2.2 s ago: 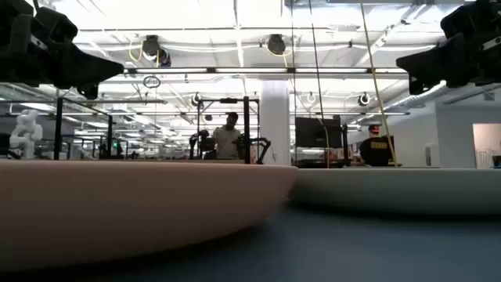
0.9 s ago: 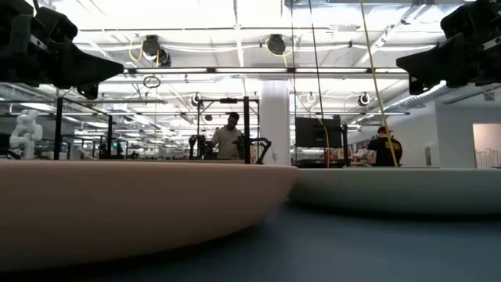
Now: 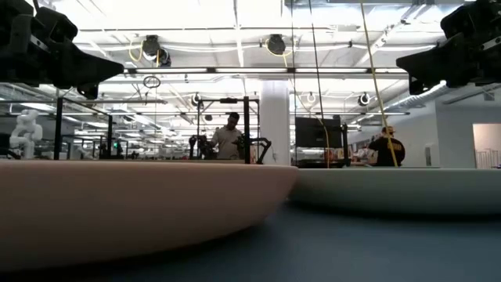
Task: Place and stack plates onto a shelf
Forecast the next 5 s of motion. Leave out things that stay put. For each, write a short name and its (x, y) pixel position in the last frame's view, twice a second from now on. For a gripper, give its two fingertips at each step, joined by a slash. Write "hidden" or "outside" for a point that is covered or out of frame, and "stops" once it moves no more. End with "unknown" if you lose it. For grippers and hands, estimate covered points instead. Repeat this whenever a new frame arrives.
robot's left gripper: (122, 68)/(121, 68) (122, 68)/(121, 68) (122, 68)/(121, 68) (122, 68)/(121, 68) (122, 68)/(121, 68) (122, 68)/(121, 68) (122, 68)/(121, 68) (122, 68)/(121, 68) (122, 60)/(122, 60) (123, 36)/(123, 36) (140, 11)/(140, 10)
robot's right gripper: (400, 72)/(400, 72) (400, 72)/(400, 72) (400, 72)/(400, 72) (400, 72)/(400, 72) (400, 72)/(400, 72) (398, 27)/(398, 27) outside (358, 9)/(358, 9) (361, 33)/(361, 33) (357, 32)/(357, 32) (355, 40)/(355, 40)

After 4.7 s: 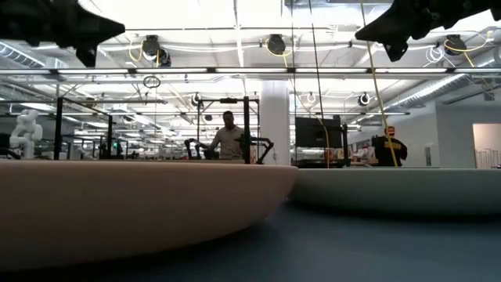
dark plate with tape label: hidden hidden hidden hidden hidden hidden hidden hidden hidden (466, 146) (445, 108)
robot's left gripper: (125, 28)/(125, 28) (147, 24)/(147, 24) (162, 62)/(162, 62) (168, 58)/(168, 58) (168, 58)/(168, 58) (168, 58)/(168, 58) (168, 58)/(168, 58) (168, 58)/(168, 58) (168, 58)/(168, 58) (169, 58)/(169, 58) (175, 45)/(175, 44)
robot's right gripper: (356, 34)/(356, 34) (353, 45)/(353, 45) (352, 67)/(352, 67) (363, 86)/(363, 88) (431, 95)/(434, 98) (484, 105)/(485, 108) (480, 126)/(482, 127) (478, 168)/(479, 164) (498, 181)/(496, 177) outside (460, 62)/(460, 62)

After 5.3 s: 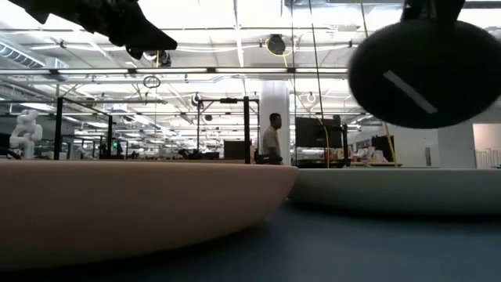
dark plate with tape label: (427, 74) (370, 55) (314, 36) (288, 24) (283, 17) (285, 6) (267, 4) (250, 2) (239, 8) (230, 15) (215, 30)
robot's left gripper: (176, 45)/(175, 44) (172, 22)/(171, 21) outside outside outside outside outside outside outside outside outside
robot's right gripper: (444, 34)/(444, 34) (379, 20)/(379, 20) (375, 41)/(375, 41) (376, 55)/(375, 55) (374, 52)/(374, 52) (394, 28)/(393, 28) (396, 8)/(395, 7) outside outside outside outside/(354, 8)

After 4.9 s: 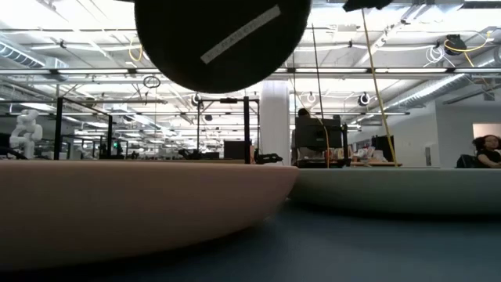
dark plate with tape label: (222, 21) (188, 65) (157, 102) (144, 110) (132, 119) (126, 129) (122, 139) (116, 143) (116, 147) (117, 150) (117, 153)
robot's left gripper: outside (144, 65)/(143, 65) (133, 100)/(132, 100) (140, 113)/(140, 114) (139, 118)/(139, 120) (138, 126)/(139, 127) (134, 139)/(134, 140) (130, 143)/(130, 144) (131, 145)/(131, 147) (130, 146)/(131, 147) (127, 152)/(128, 156)
robot's right gripper: outside/(349, 8) outside/(359, 4) outside/(356, 2) outside outside outside outside outside/(355, 4) outside stops

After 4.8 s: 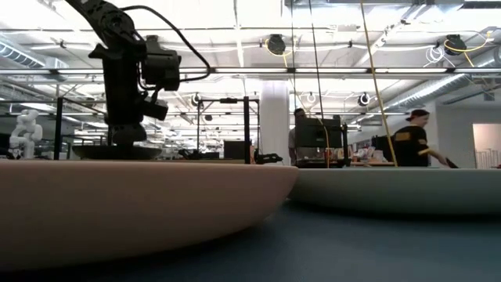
dark round plate: hidden hidden hidden hidden hidden hidden hidden (323, 133) (302, 89) (249, 33) (205, 38)
robot's left gripper: (127, 155)/(128, 156) (128, 143)/(132, 153) (139, 111)/(147, 117) (153, 52)/(158, 44) (152, 31)/(151, 18) (148, 25)/(143, 9) (147, 24)/(142, 9) (147, 25)/(141, 10) (147, 28)/(143, 17) (135, 29)/(132, 18) (125, 5)/outside
robot's right gripper: outside outside outside (341, 54)/(336, 61) (370, 135)/(357, 132) (373, 157)/(361, 154) (371, 179)/(362, 174) (357, 155)/(357, 154) (320, 91)/(320, 91) (250, 21)/(250, 21) (194, 39)/(194, 39)

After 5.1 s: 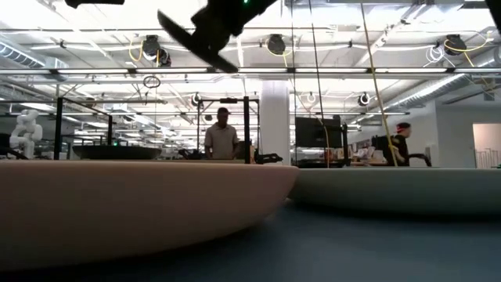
dark round plate: (197, 42) (187, 74) (194, 97) (207, 119) (215, 133) (214, 142) (213, 146) (213, 150) stops
robot's left gripper: (125, 1)/outside outside outside outside outside outside outside outside outside outside (147, 19)/(148, 14)
robot's right gripper: (192, 49)/(192, 49) (182, 81)/(182, 81) (186, 96)/(186, 96) (198, 119)/(198, 119) (208, 134)/(208, 134) (207, 141)/(208, 141) (208, 144)/(208, 144) (201, 140)/(203, 138) (218, 67)/(221, 69) (292, 64)/(292, 65) (285, 103)/(285, 103)

